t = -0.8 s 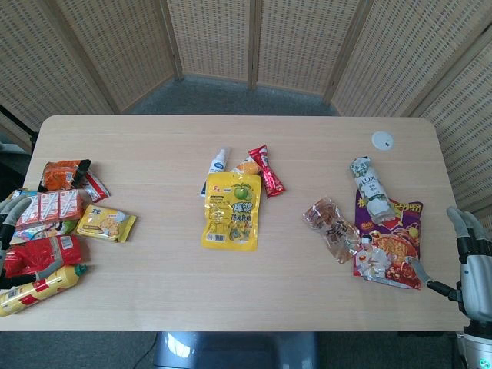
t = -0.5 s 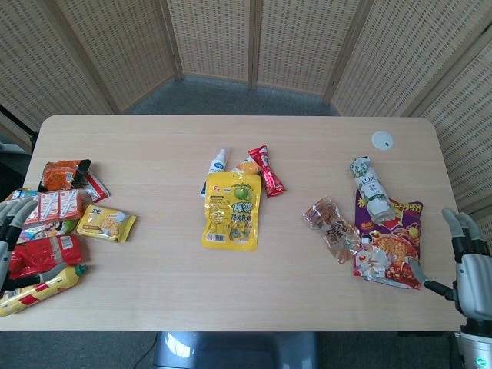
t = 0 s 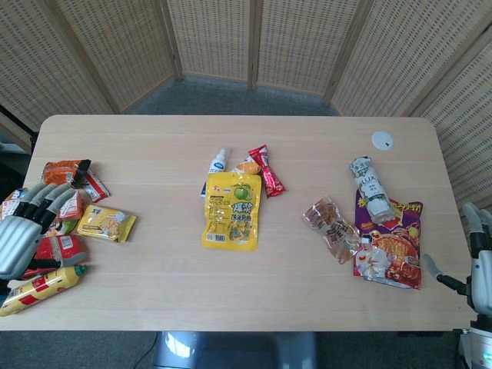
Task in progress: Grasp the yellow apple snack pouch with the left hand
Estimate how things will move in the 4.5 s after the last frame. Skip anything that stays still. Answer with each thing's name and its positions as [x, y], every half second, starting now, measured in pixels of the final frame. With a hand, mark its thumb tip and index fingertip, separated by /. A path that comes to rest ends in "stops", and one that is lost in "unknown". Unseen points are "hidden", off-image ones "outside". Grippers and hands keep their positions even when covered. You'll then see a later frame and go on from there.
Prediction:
yellow apple snack pouch: [231, 211] [231, 211] [231, 211] [231, 211] [231, 211] [231, 211] [230, 210] [231, 196] [232, 181] [232, 170]
left robot hand: [85, 255]/[75, 191] [128, 240]/[149, 195] [164, 229]/[205, 203] [186, 226]/[231, 210] [199, 228]/[244, 216] [216, 226]/[250, 220] [228, 222]/[246, 223] [229, 210]/[246, 211] [229, 197]/[245, 199] [229, 188]/[245, 189]
right robot hand: [426, 255]/[467, 204] [429, 251]/[473, 202] [434, 249]/[480, 202] [440, 250]/[487, 204] [445, 251]/[490, 206] [447, 251]/[490, 207] [447, 251]/[490, 208] [443, 252]/[488, 207] [439, 253]/[484, 206] [435, 254]/[480, 206]

